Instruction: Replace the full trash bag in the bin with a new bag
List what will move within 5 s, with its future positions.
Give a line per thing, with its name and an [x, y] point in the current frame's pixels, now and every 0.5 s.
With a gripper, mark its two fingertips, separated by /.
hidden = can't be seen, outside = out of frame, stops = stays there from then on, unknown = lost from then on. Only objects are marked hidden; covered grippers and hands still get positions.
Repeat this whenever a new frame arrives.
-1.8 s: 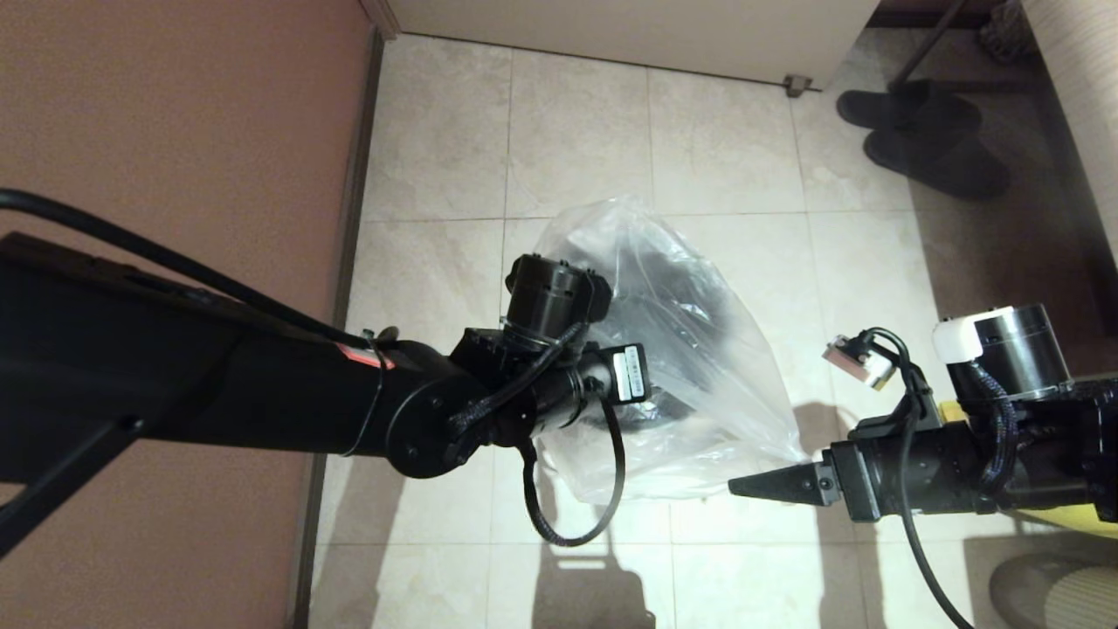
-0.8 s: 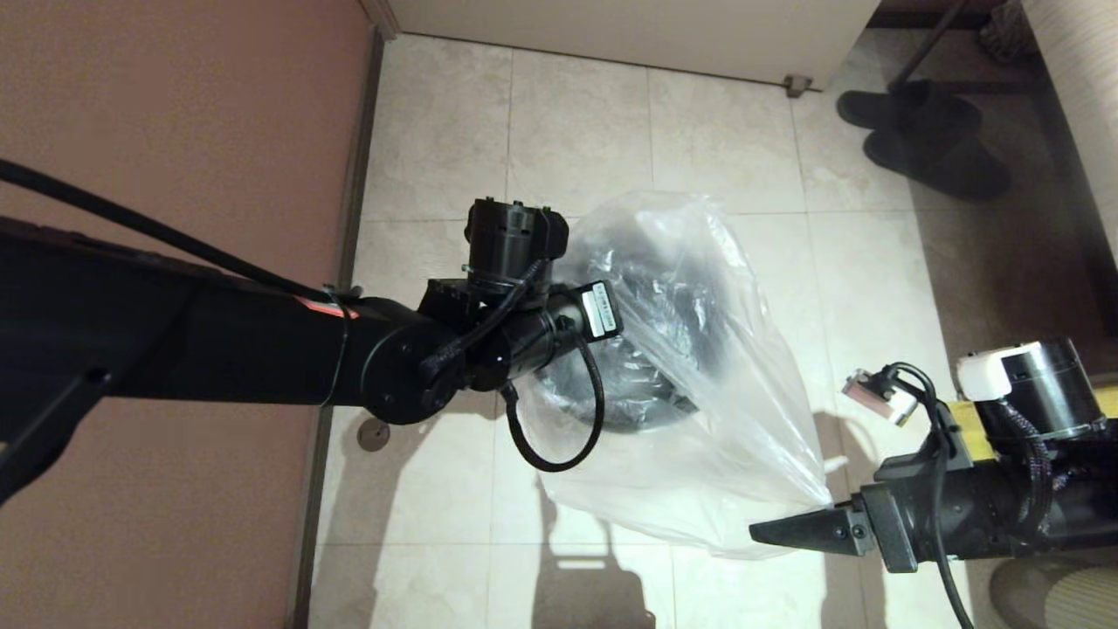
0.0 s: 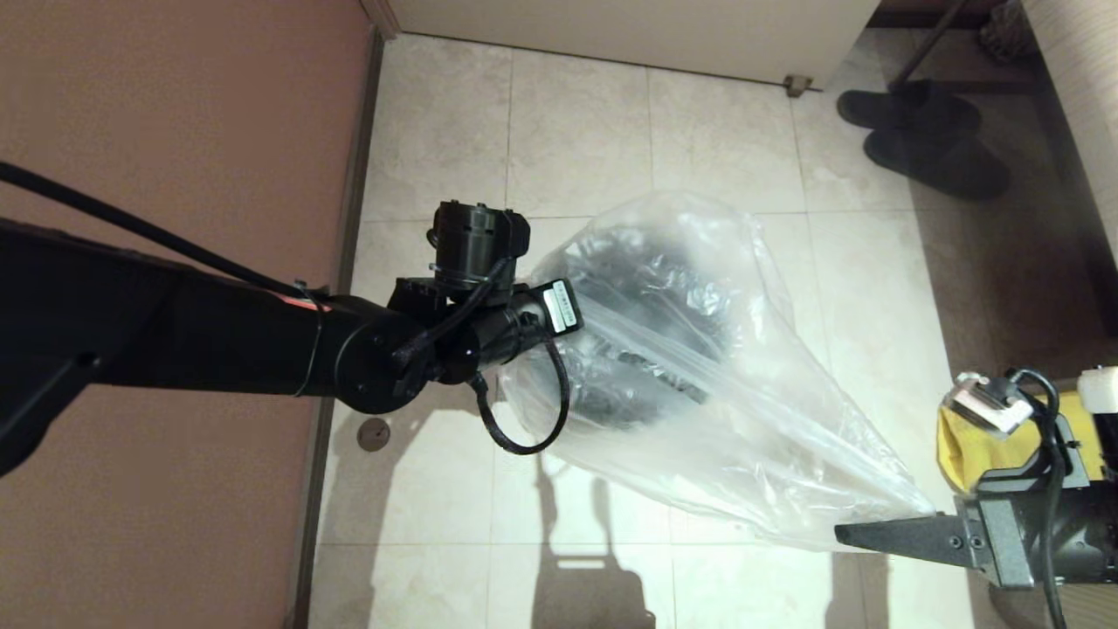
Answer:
clear plastic trash bag: [693, 384] [722, 372] [751, 360] [738, 334] [733, 325] stops
robot's left gripper: [557, 308]/[559, 308] [552, 323]/[553, 322] [551, 330]/[552, 330] [554, 331]/[555, 331] [572, 319]/[573, 319] [559, 305]/[561, 305] [486, 337]/[487, 337] [431, 383]/[433, 383] [348, 385]/[350, 385] [297, 394]/[299, 393] [397, 387]/[398, 386]
robot's right gripper: [829, 536]/[845, 526] [899, 513]/[893, 517] [970, 470]/[915, 511] [1061, 386]/[949, 463] [1077, 338]/[972, 436] outside/[1032, 415] [1085, 363]/[1044, 433] [1024, 391]/[1022, 392] [954, 436]/[955, 436] [1090, 520]/[1092, 520] [1014, 489]/[1016, 490]

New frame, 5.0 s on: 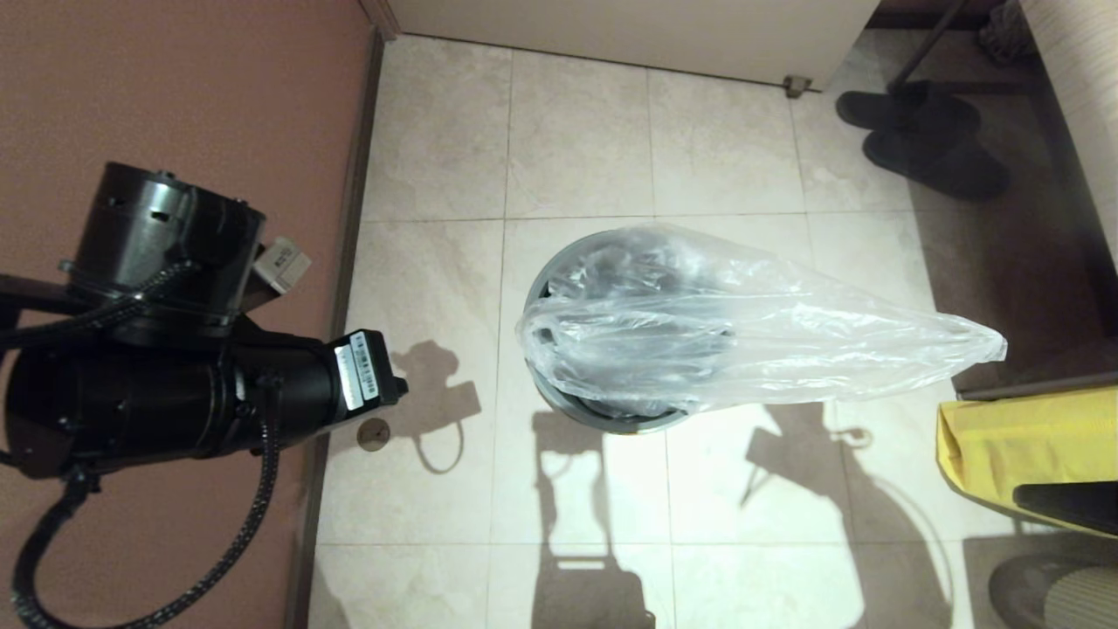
robot's left gripper: [397, 387]/[398, 386] [454, 357]/[456, 357] [495, 356]/[497, 356] [524, 336]/[526, 335] [580, 332]/[581, 331] [590, 342]/[591, 342] [620, 348]/[621, 348] [634, 374]/[636, 374] [629, 355]/[630, 355] [616, 364]/[618, 364] [601, 367]/[603, 367]
robot's right gripper: [1014, 489]/[1016, 490] [896, 438]/[897, 439] [864, 403]/[866, 404] [857, 372]/[858, 373] [842, 337]/[844, 337] [841, 356]/[843, 356] [855, 361]/[857, 361] [883, 390]/[885, 391] [849, 364]/[851, 365] [845, 385]/[847, 385] [848, 395]/[850, 395]

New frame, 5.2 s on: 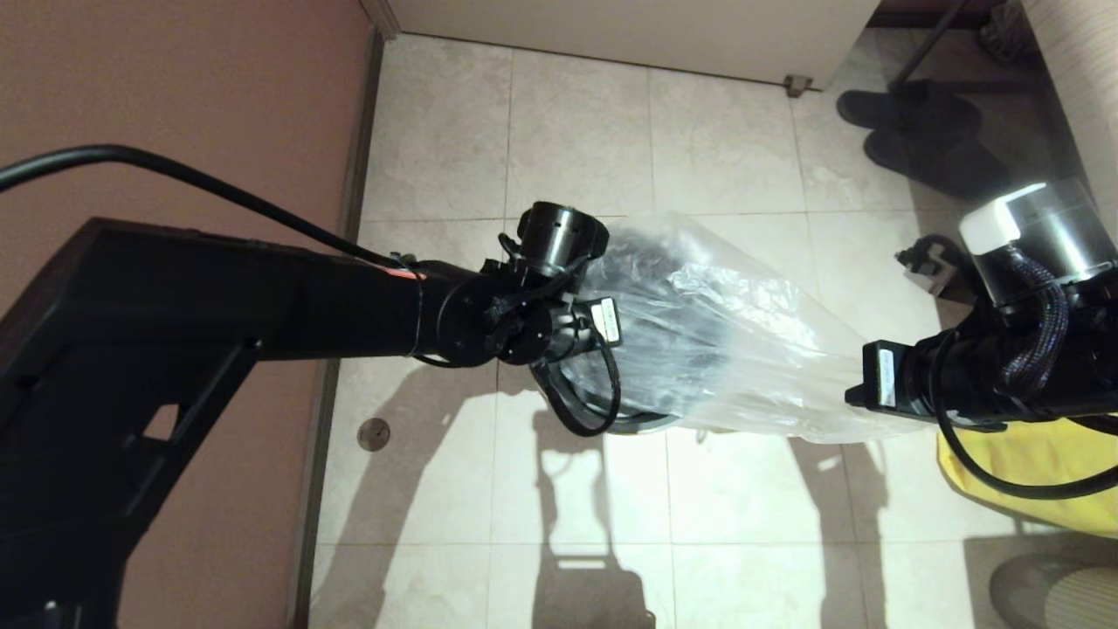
clear plastic trash bag: [713, 337] [713, 333] [713, 328] [713, 328] [713, 328] [710, 328] [703, 324] [690, 322] [673, 327] [656, 333] [643, 337]
robot's left gripper: [589, 331]/[590, 330] [572, 259]/[573, 259] [560, 256]/[561, 256] [572, 264]/[574, 264] [598, 310]/[599, 310] [575, 313]/[577, 313] [550, 275]/[551, 274] [522, 266]/[523, 266] [512, 285]/[513, 284] [498, 311]/[499, 311] [497, 341]/[498, 341]
robot's right gripper: [848, 395]/[850, 395] [851, 395]/[853, 395] [858, 398]/[859, 398] [853, 395]/[855, 396] [855, 396]/[857, 397] [852, 394]/[854, 395] [850, 392]/[852, 392] [847, 392]/[848, 393] [822, 401]/[824, 401] [789, 427]/[790, 427] [762, 442]/[764, 443]

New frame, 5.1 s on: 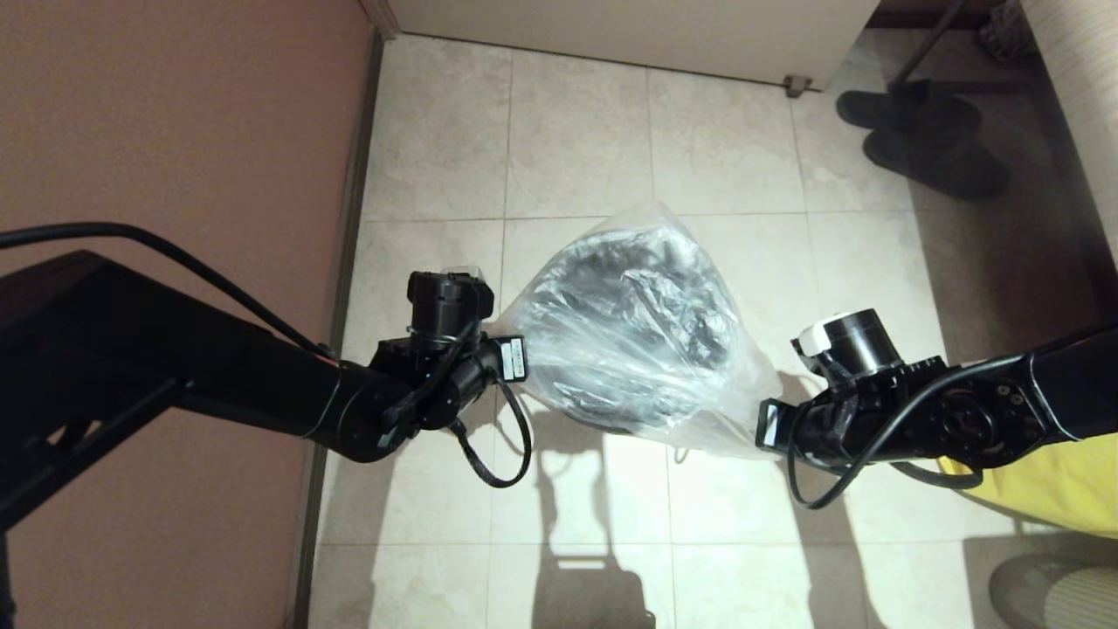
clear plastic trash bag: [641, 337] [631, 340] [630, 339] [631, 336] [632, 334] [628, 333] [623, 332] [615, 332] stops
robot's left gripper: [496, 345]/[497, 345] [478, 367]/[479, 367] [478, 343]/[479, 343] [488, 311]/[489, 311] [488, 297]/[489, 297] [494, 298]/[495, 298] [504, 297]/[505, 297] [494, 270]/[495, 270] [503, 256]/[504, 256] [499, 247]/[500, 247] [496, 247]/[497, 247]
robot's right gripper: [760, 442]/[761, 443] [763, 441]/[764, 442] [774, 415]/[775, 415] [781, 371]/[783, 372] [805, 342]/[807, 343] [727, 419]/[729, 419] [642, 468]/[644, 468] [587, 437]/[589, 436] [565, 418]/[566, 418] [577, 362]/[579, 361] [609, 300]/[611, 300]

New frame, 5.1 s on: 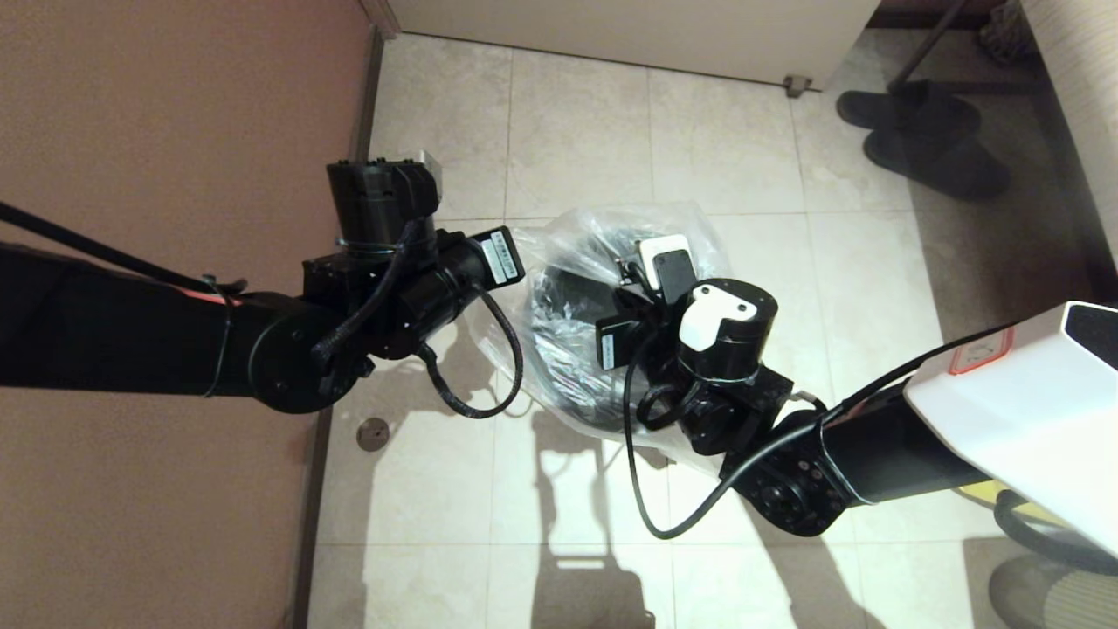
clear plastic trash bag: [615, 327] [623, 332] [636, 322] [639, 307] [640, 299] [648, 297] [650, 302] [651, 311] stops
robot's left gripper: [496, 246]/[497, 246] [505, 257]/[507, 257] [519, 261]/[520, 261] [530, 267]/[531, 267] [533, 247]/[534, 246] [523, 232]/[524, 232] [527, 256]/[528, 255] [514, 273]/[515, 272] [513, 299]/[514, 299] [513, 312]/[514, 312] [506, 339]/[508, 339]
robot's right gripper: [616, 293]/[618, 293] [664, 254]/[666, 253] [690, 215]/[692, 215] [712, 209]/[713, 209] [729, 197]/[731, 197] [746, 226]/[748, 226] [769, 246]/[770, 246] [780, 270]/[782, 270] [784, 294]/[786, 294] [775, 326]/[777, 326] [769, 346]/[771, 346]

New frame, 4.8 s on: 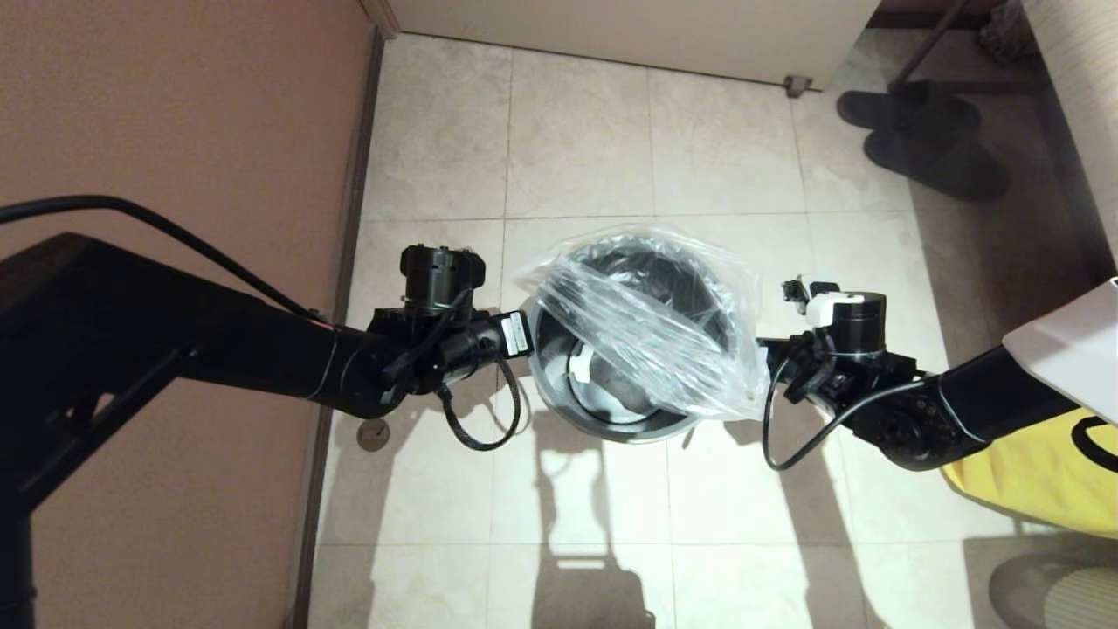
clear plastic trash bag: [653, 316] [653, 316] [653, 318] [653, 318] [653, 319] [653, 319] [653, 320] [657, 321] [646, 332] stops
robot's left gripper: [511, 331]/[512, 331] [489, 306]/[490, 305] [520, 233]/[521, 233] [538, 279]/[554, 269] [541, 330]/[591, 297] [550, 331]/[594, 302] [577, 309]/[578, 309] [565, 317]/[566, 317] [540, 376]/[542, 375] [522, 421]/[524, 420] [523, 418]/[524, 418]
robot's right gripper: [770, 342]/[772, 342] [771, 341]/[773, 341] [769, 340]/[770, 341] [768, 342]/[769, 343] [767, 343]/[768, 343] [767, 345]/[769, 345] [768, 346]/[769, 346] [773, 351]/[774, 352] [777, 358]/[779, 358] [772, 369]/[773, 369] [772, 376]/[773, 376]

